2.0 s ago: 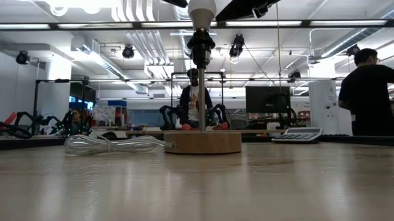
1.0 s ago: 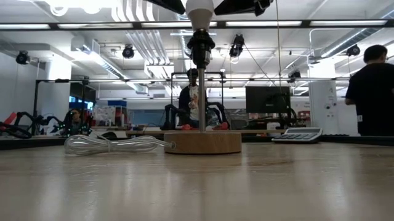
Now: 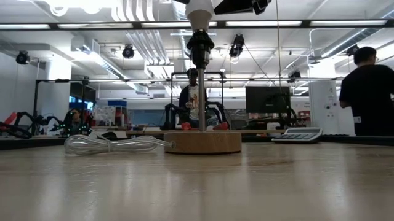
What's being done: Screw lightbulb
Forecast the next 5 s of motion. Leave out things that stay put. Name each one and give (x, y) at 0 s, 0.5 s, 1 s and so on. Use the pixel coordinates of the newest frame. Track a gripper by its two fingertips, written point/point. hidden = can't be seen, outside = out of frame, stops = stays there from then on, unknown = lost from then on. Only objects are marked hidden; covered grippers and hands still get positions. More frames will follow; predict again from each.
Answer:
robot's left gripper: (189, 4)/(189, 4) (189, 6)/(189, 6) outside (185, 19)/(185, 19) (187, 15)/(187, 15) (186, 13)/(186, 13) (185, 7)/(185, 7) outside (186, 5)/(186, 5) (185, 7)/(185, 7) outside

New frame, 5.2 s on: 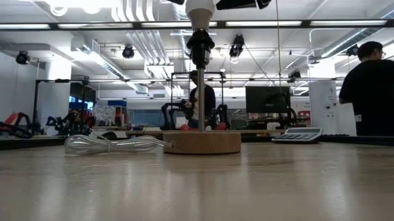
robot's left gripper: (183, 2)/(183, 2) (187, 12)/(187, 12) (183, 11)/(183, 11) outside (185, 8)/(185, 8) (185, 7)/(185, 7) outside (187, 6)/(187, 6) (187, 10)/(187, 10) (182, 1)/(182, 1) outside

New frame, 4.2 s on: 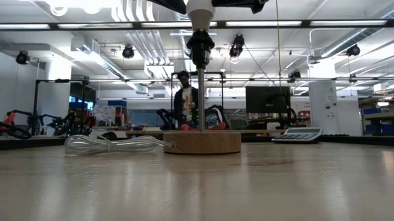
robot's left gripper: (186, 12)/(186, 12) outside outside (185, 4)/(185, 4) (184, 3)/(184, 3) outside (188, 8)/(188, 8) (186, 12)/(186, 12) (184, 6)/(184, 6) (186, 13)/(186, 13) (181, 10)/(181, 10)
robot's right gripper: (212, 4)/(212, 4) (218, 11)/(218, 11) (215, 12)/(215, 12) (214, 10)/(214, 10) (215, 10)/(215, 10) (217, 12)/(217, 12) (216, 11)/(216, 11) (214, 9)/(214, 9) (217, 17)/(217, 17) (214, 12)/(214, 12) (218, 17)/(218, 17)

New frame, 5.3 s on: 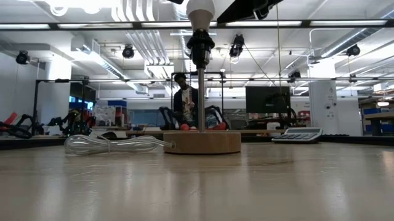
robot's left gripper: (182, 1)/(182, 1) (183, 11)/(183, 11) (178, 3)/(178, 3) (187, 1)/(187, 1) (190, 12)/(190, 12) (187, 12)/(187, 12) (187, 16)/(187, 16) (184, 23)/(184, 23) outside (189, 4)/(189, 4) (184, 11)/(184, 11)
robot's right gripper: (218, 21)/(218, 21) (215, 15)/(215, 15) (220, 22)/(220, 22) (215, 17)/(215, 17) (215, 14)/(215, 14) (218, 23)/(218, 23) (213, 16)/(213, 16) (215, 15)/(215, 15) (218, 21)/(218, 21) (216, 16)/(216, 16) (217, 12)/(217, 12)

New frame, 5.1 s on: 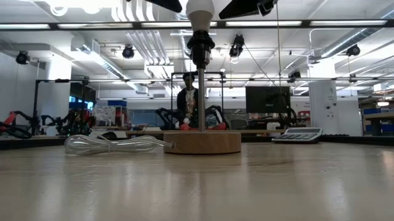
robot's left gripper: (181, 12)/(181, 12) (186, 2)/(186, 2) (188, 12)/(188, 12) (187, 6)/(187, 6) (191, 9)/(191, 9) (190, 13)/(190, 13) (189, 7)/(189, 7) (188, 14)/(188, 14) (183, 22)/(183, 22) (186, 5)/(186, 5) (187, 14)/(187, 14)

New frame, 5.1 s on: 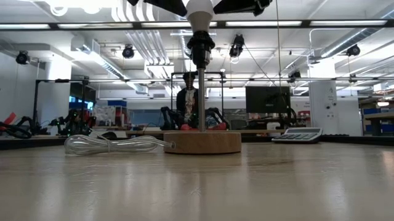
robot's left gripper: (186, 14)/(186, 14) (181, 1)/(181, 1) (185, 5)/(185, 5) (184, 10)/(184, 10) (187, 2)/(187, 2) (188, 11)/(188, 11) (185, 5)/(185, 5) (186, 13)/(186, 13) (184, 17)/(184, 17) (185, 7)/(185, 7) (186, 4)/(186, 4)
robot's right gripper: (214, 10)/(214, 10) (219, 18)/(219, 18) (215, 17)/(215, 17) (215, 11)/(215, 11) (216, 17)/(216, 17) (212, 9)/(212, 9) (220, 20)/(220, 20) (214, 19)/(214, 19) (213, 11)/(213, 11) (219, 20)/(219, 20) (213, 11)/(213, 11)

